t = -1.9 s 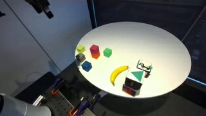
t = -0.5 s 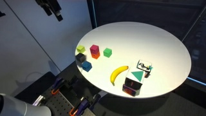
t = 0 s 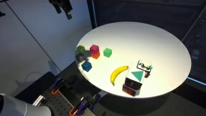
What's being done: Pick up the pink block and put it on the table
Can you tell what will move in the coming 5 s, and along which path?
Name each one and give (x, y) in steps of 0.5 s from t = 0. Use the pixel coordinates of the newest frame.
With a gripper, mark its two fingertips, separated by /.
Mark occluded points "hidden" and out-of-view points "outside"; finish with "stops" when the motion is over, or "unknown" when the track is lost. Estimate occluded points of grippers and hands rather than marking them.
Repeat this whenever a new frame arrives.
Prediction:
gripper: (70, 19)/(60, 14) (76, 22)/(67, 17) (83, 27)/(73, 23) (88, 31)/(79, 28) (93, 37)/(84, 34) (94, 42)/(86, 38) (97, 44)/(88, 40) (97, 43)/(89, 39) (97, 43)/(89, 39) (99, 45)/(90, 42) (100, 47)/(91, 45)

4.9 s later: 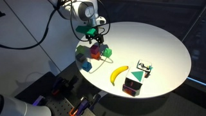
pink block: (94, 49) (94, 49) (94, 49) (95, 50) (94, 49) (94, 48) (94, 52) (96, 56) (98, 58) (99, 58) (100, 57)
gripper: (100, 47)/(91, 44) (100, 48)/(91, 46) (100, 50)/(91, 47) (98, 50)/(93, 49) (98, 49)/(93, 48) (97, 48)/(92, 47) (99, 53)/(94, 51) (100, 57)/(95, 55) (102, 59)/(97, 56) (103, 58)/(98, 56) (104, 57)/(99, 55)

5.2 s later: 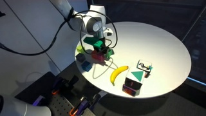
gripper: (104, 57)/(99, 55) (105, 57)/(98, 53) (106, 56)/(97, 53) (105, 58)/(96, 54) (103, 58)/(94, 54) (99, 54)/(90, 50) (98, 48)/(89, 44) (93, 46)/(83, 42) (87, 42)/(78, 38) (86, 38)/(76, 34) (84, 36)/(75, 32)

